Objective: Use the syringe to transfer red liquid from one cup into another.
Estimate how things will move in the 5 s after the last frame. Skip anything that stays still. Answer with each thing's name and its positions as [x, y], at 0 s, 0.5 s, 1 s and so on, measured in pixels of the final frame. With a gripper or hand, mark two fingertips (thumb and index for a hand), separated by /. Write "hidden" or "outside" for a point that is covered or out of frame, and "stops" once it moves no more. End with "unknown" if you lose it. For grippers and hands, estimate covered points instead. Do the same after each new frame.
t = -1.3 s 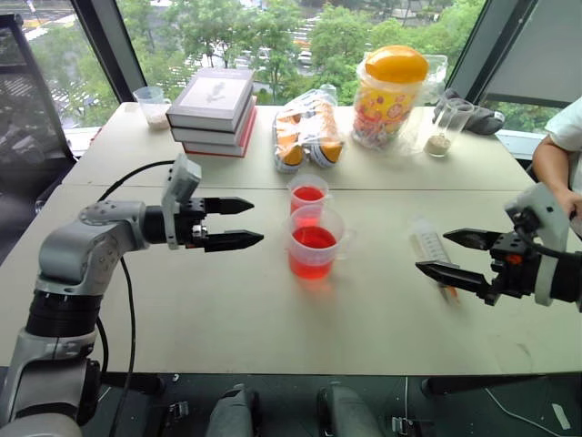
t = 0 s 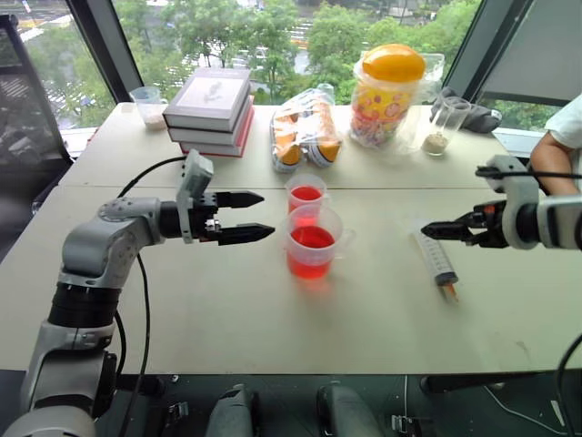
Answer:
large clear plastic syringe: [435, 257] [438, 257] [439, 240] [393, 164] [343, 170] [325, 207] [322, 210] [324, 206] [326, 203] [326, 200] [317, 195]
left gripper: [265, 198]/[276, 229] [269, 203]/[280, 235] [270, 200]/[283, 231] [276, 181]/[288, 211] [281, 164]/[292, 195] [298, 151]/[309, 182] [320, 141]/[328, 173] [325, 143]/[332, 166] [331, 145]/[335, 158] [332, 143]/[336, 151] [310, 126]/[318, 151]
right gripper: [431, 230]/[420, 229] [426, 236]/[416, 239] [422, 224]/[413, 228] [394, 145]/[370, 151] [353, 151]/[324, 158] [333, 189]/[307, 198] [330, 193]/[304, 202] [332, 190]/[306, 200] [334, 188]/[309, 197] [333, 187]/[308, 196] [324, 183]/[299, 192]

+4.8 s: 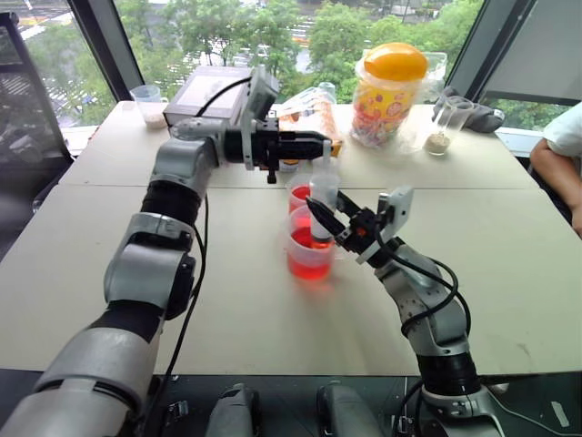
large clear plastic syringe: [323, 198] [320, 156] [323, 112] [317, 129] [316, 129] [311, 130] [311, 133] [311, 132] [311, 131] [309, 130] [335, 155]
left gripper: [329, 139]/[333, 147] [278, 128]/[290, 159] [251, 128]/[267, 157] [279, 99]/[295, 132] [314, 78]/[329, 112] [315, 80]/[332, 106] [319, 87]/[323, 90] [319, 85]/[324, 88] [314, 81]/[324, 93] [283, 89]/[300, 113] [251, 124]/[268, 149]
right gripper: [330, 188]/[306, 197] [328, 142]/[300, 152] [333, 95]/[304, 104] [325, 110]/[301, 120] [323, 113]/[300, 123] [318, 117]/[295, 126] [317, 118]/[293, 128] [319, 113]/[294, 122] [319, 110]/[293, 119] [317, 109]/[291, 118] [338, 135]/[315, 143]
human hand: [580, 224]/[580, 235] outside [580, 220]/[577, 231] [580, 211]/[572, 222] [578, 202]/[566, 213] [580, 204]/[569, 214] [580, 203]/[569, 214] [579, 203]/[567, 213] [579, 203]/[567, 213] [580, 209]/[572, 221] [580, 218]/[578, 232]

